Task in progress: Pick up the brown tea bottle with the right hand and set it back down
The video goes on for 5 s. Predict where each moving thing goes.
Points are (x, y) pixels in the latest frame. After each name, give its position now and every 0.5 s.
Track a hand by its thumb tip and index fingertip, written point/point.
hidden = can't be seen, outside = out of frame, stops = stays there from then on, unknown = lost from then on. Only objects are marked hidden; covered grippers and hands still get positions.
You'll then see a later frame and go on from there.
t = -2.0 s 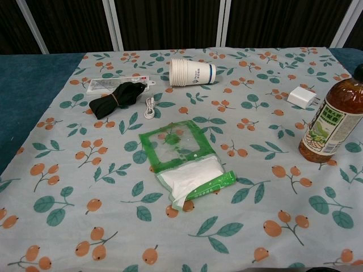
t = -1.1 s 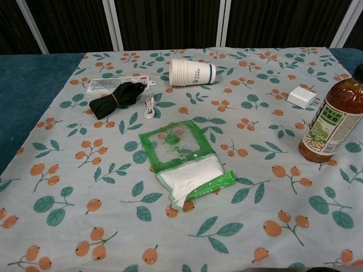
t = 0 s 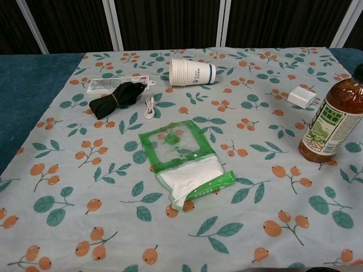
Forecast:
brown tea bottle: (335, 117) (335, 117) (335, 117) (334, 117) (332, 117) (330, 118) (334, 106) (343, 61) (347, 24) (341, 10) (337, 4)
right robot hand: outside outside (354, 116)/(349, 66) (335, 119)/(332, 72) (315, 123)/(315, 81) (308, 129)/(305, 93) (309, 115)/(301, 94) (319, 81)/(318, 58) (338, 53)/(349, 16) (352, 30)/(359, 3) outside

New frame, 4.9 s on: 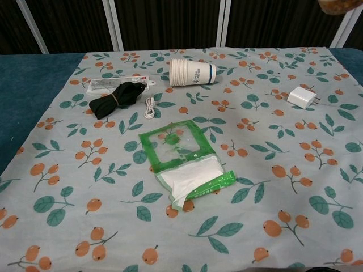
brown tea bottle: (337, 4) hidden hidden (329, 11) (356, 7) hidden (352, 14) (350, 38) (338, 75) (323, 98) (315, 84)
right robot hand: outside outside outside (302, 29)/(320, 2) (313, 8)/(331, 0) outside outside (332, 39)/(329, 37) (312, 84)/(310, 69) (298, 107)/(297, 92) (291, 89)/(292, 76)

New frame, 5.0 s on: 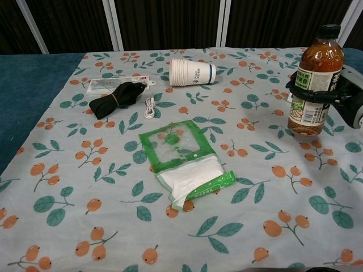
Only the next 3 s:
brown tea bottle: (315, 84) (312, 97) (307, 104) (327, 110) stops
right robot hand: (291, 89)/(292, 76) (288, 100)/(290, 86) (283, 110)/(287, 85) (312, 109)/(325, 69) (355, 123)/(357, 78) outside outside

